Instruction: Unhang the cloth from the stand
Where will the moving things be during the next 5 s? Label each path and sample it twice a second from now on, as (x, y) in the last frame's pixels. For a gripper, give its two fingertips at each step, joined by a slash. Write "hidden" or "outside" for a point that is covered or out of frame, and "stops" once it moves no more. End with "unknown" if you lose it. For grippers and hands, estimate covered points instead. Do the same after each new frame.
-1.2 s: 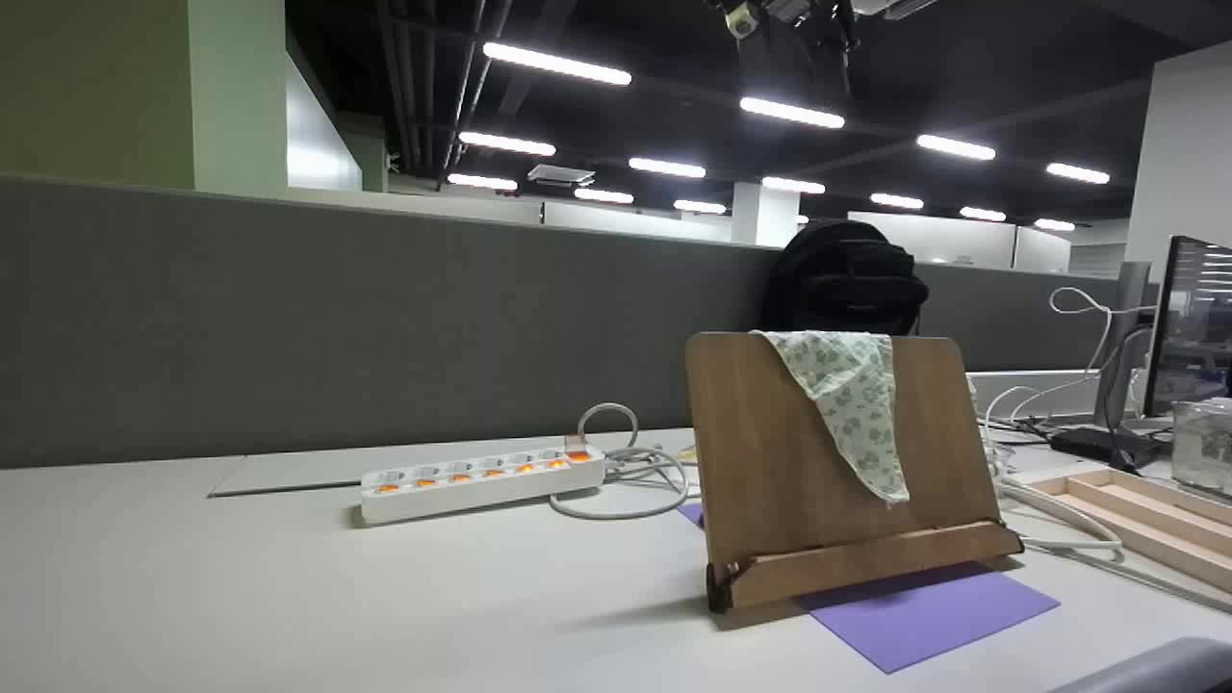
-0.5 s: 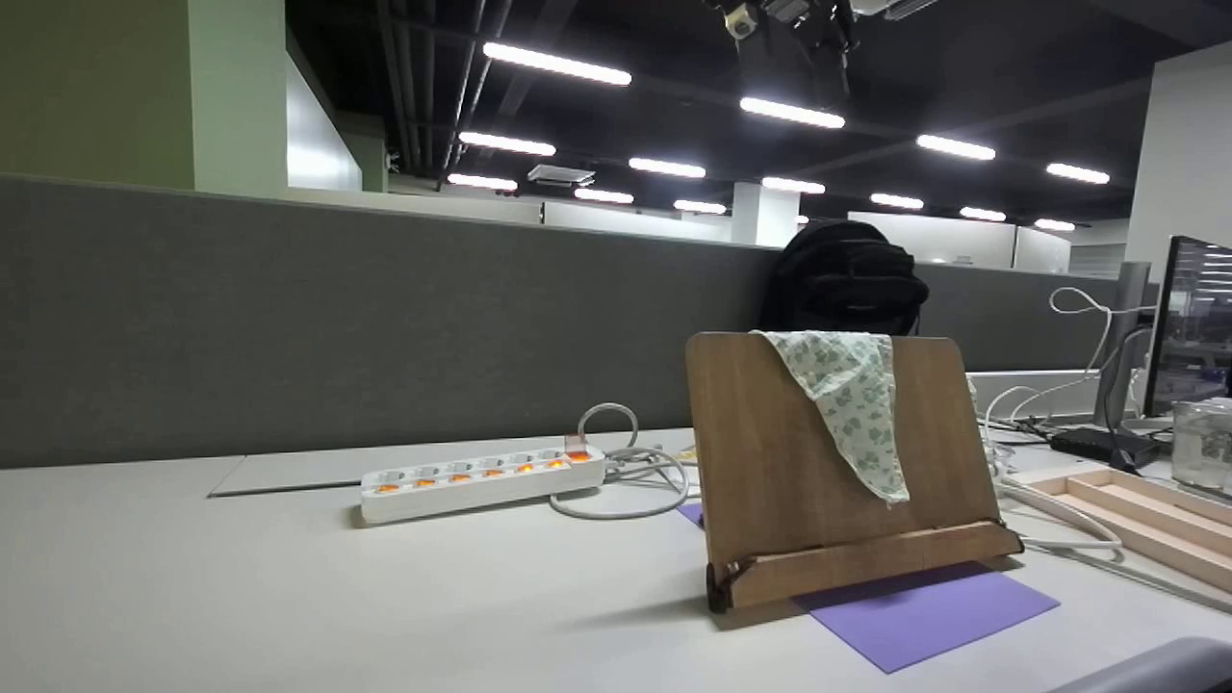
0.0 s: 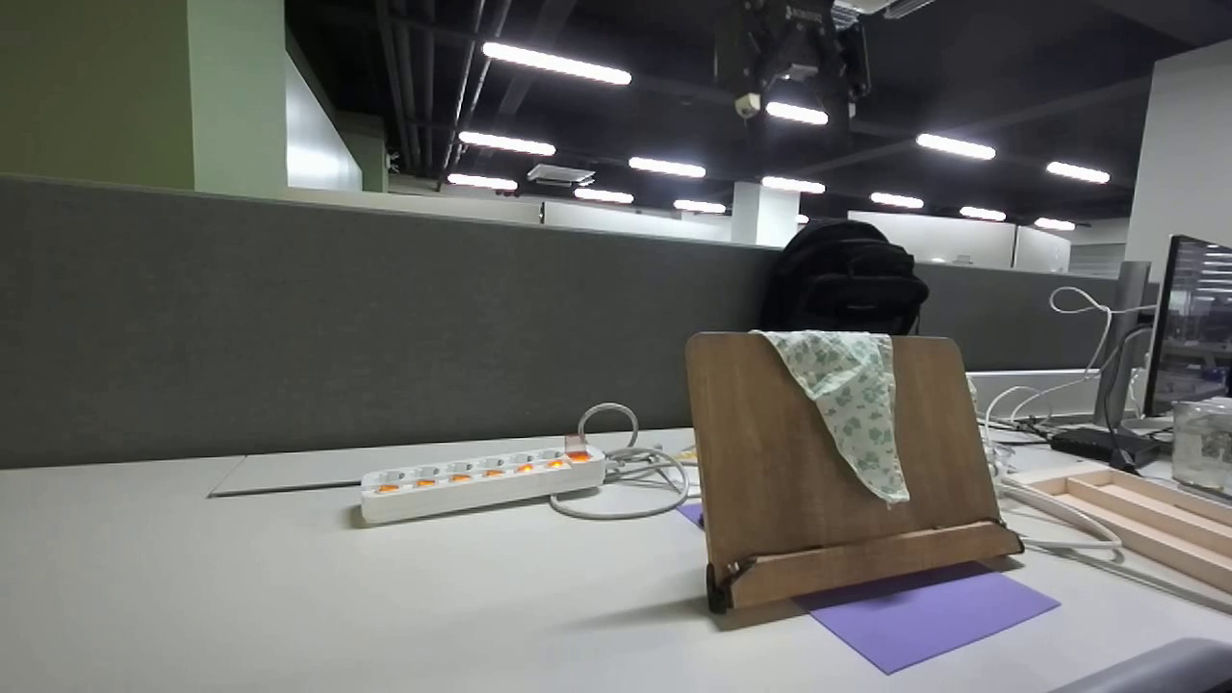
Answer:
white cloth with green pattern: (845, 393) (845, 393) (845, 393) (845, 393) (845, 393) (845, 393) (846, 394) (847, 394) (835, 387) (752, 353) (599, 398)
robot gripper: (755, 135)/(847, 150) (795, 193)/(885, 202) (824, 219)/(906, 224) (847, 247)/(919, 256) (851, 292)/(915, 307) (849, 330)/(905, 339) (850, 350)/(897, 353) (851, 366)/(888, 362) (841, 358)/(854, 353) (751, 306)/(763, 304) (609, 336)/(621, 333)

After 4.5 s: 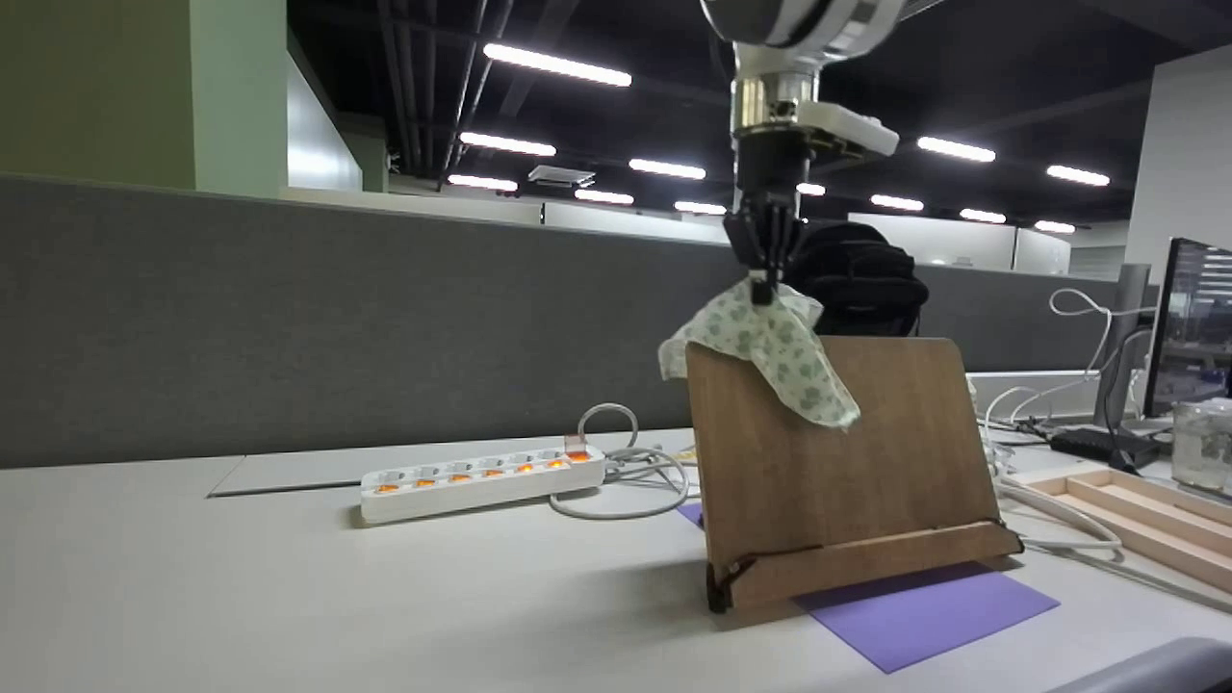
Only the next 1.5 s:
white cloth with green pattern: (762, 350) (609, 395) (538, 468) (509, 556)
robot gripper: (760, 304)/(772, 302) (619, 334)/(630, 331) (554, 395)/(574, 384) (527, 469)/(559, 449)

